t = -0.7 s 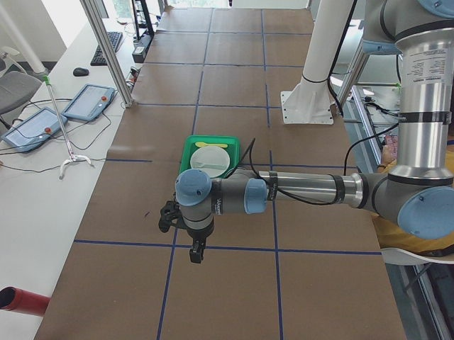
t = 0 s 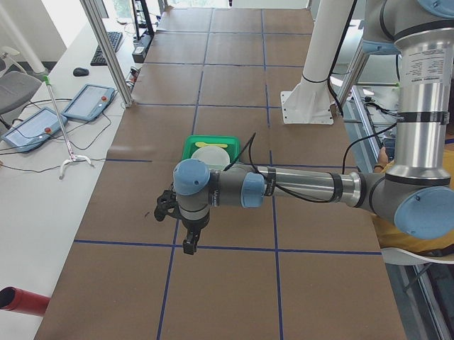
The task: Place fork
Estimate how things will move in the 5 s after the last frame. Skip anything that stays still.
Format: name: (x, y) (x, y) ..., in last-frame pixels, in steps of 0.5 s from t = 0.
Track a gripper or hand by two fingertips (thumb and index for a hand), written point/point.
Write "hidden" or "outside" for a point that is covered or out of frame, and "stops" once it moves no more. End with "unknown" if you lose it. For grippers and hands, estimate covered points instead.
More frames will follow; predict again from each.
pale green plastic fork: (210, 166) (210, 166) (210, 166) (210, 166) (210, 166) (210, 166) (210, 166) (210, 166) (207, 167) (203, 168) (201, 173)
black robot gripper: (188, 254)/(192, 251) (193, 225)/(196, 221) (198, 196)/(201, 192) (203, 166)/(205, 163) (205, 168)/(207, 164) (207, 169)/(209, 166) (207, 169)/(209, 166) (208, 169)/(209, 167) (205, 170)/(206, 168) (202, 171)/(202, 168) (201, 176)/(201, 174)
human hand: (386, 154)/(384, 147) (382, 158)/(379, 152) (378, 161)/(375, 156) (375, 165)/(370, 161) (375, 165)/(371, 161) (375, 165)/(371, 162) (375, 165)/(371, 162) (375, 166)/(372, 163) outside outside outside

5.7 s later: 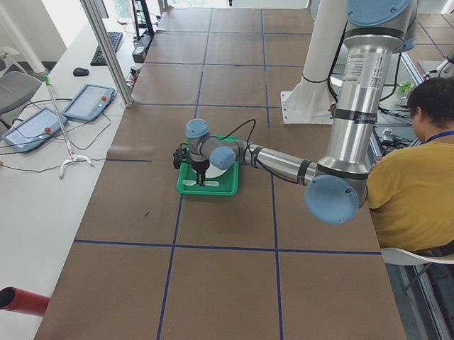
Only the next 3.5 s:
black robot gripper: (201, 186)/(201, 183) (202, 187)/(203, 184) (203, 189)/(205, 185) (202, 194)/(204, 190) (194, 208)/(196, 204) (191, 224)/(193, 220) (196, 241)/(198, 238) (199, 256)/(202, 252)

